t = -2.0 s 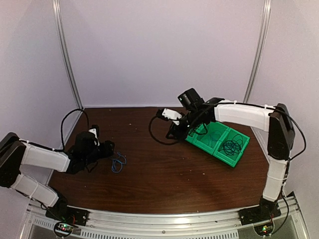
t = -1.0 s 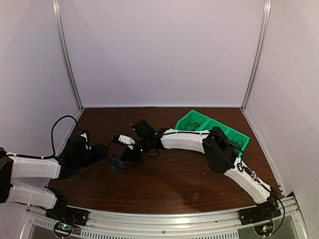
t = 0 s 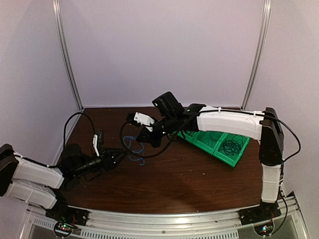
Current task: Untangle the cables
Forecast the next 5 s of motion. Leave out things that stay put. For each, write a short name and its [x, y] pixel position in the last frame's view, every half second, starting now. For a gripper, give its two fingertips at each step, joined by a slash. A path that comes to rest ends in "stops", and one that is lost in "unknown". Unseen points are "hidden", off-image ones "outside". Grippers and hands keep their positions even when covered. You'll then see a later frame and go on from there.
blue cable: [136, 150] [144, 162] [146, 165] [147, 166] [147, 164] [145, 165] [145, 166] [145, 165] [145, 161] [148, 157] [151, 159]
thin black cable: [135, 153] [144, 164] [146, 166] [146, 166] [146, 165] [145, 166] [145, 167] [145, 166] [144, 163] [146, 159] [148, 161]
robot's left gripper: [122, 149]/[127, 152] [107, 150]/[113, 150] [110, 158]/[117, 159] [111, 158]/[118, 159] [110, 157]/[117, 158] [111, 158]/[117, 159] [111, 158]/[117, 159] [111, 157]/[117, 157] [122, 157]/[130, 161] [135, 147]/[140, 150] [128, 141]/[135, 144]
robot's right gripper: [137, 141]/[137, 141] [148, 166]/[150, 159] [148, 164]/[150, 159] [150, 165]/[151, 159] [147, 161]/[148, 156] [148, 167]/[148, 162] [148, 170]/[148, 165] [144, 166]/[144, 165] [142, 145]/[142, 145] [144, 148]/[144, 148] [147, 151]/[147, 151]

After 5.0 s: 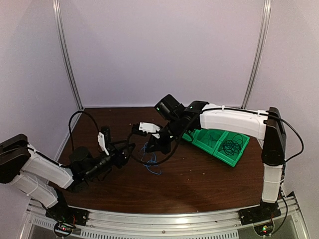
blue cable: [151, 159] [151, 160] [155, 137] [188, 105] [216, 90] [230, 99] [225, 112] [215, 124] [210, 136] stops
thin black cable: [148, 161] [148, 162] [142, 150] [144, 147] [129, 167] [122, 176] [123, 176] [123, 176] [123, 171] [133, 153] [159, 133]
robot's left gripper: [128, 141]/[135, 144] [135, 151]/[136, 151] [113, 154]/[113, 154] [103, 163]/[104, 163] [100, 165]/[100, 165] [105, 166]/[105, 166] [107, 165]/[107, 165] [107, 165]/[108, 165] [109, 163]/[109, 163] [136, 134]/[136, 134] [169, 102]/[169, 102]
robot's right gripper: [147, 151]/[147, 151] [147, 151]/[147, 151] [177, 119]/[177, 119] [211, 87]/[211, 87] [235, 69]/[235, 69] [230, 84]/[230, 84] [227, 99]/[227, 98] [221, 112]/[221, 112] [213, 130]/[214, 129] [218, 116]/[225, 113] [230, 128]/[237, 125]

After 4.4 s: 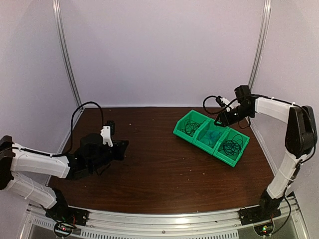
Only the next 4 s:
thin black cable: [126, 159] [152, 139] [178, 119] [195, 109] [194, 117] [193, 125] stops
robot's left gripper: [127, 142]/[127, 142] [161, 111]/[161, 111] [187, 94]/[187, 94] [185, 98]/[185, 98] [189, 113]/[189, 113] [191, 120]/[191, 120] [185, 124]/[189, 124] [176, 130]/[182, 130] [153, 127]/[162, 129]
robot's right gripper: [215, 124]/[221, 121] [229, 124]/[236, 120] [232, 126]/[239, 122] [235, 125]/[242, 121] [235, 125]/[242, 121] [235, 125]/[242, 121] [235, 125]/[243, 121] [236, 125]/[243, 121] [236, 123]/[247, 119]

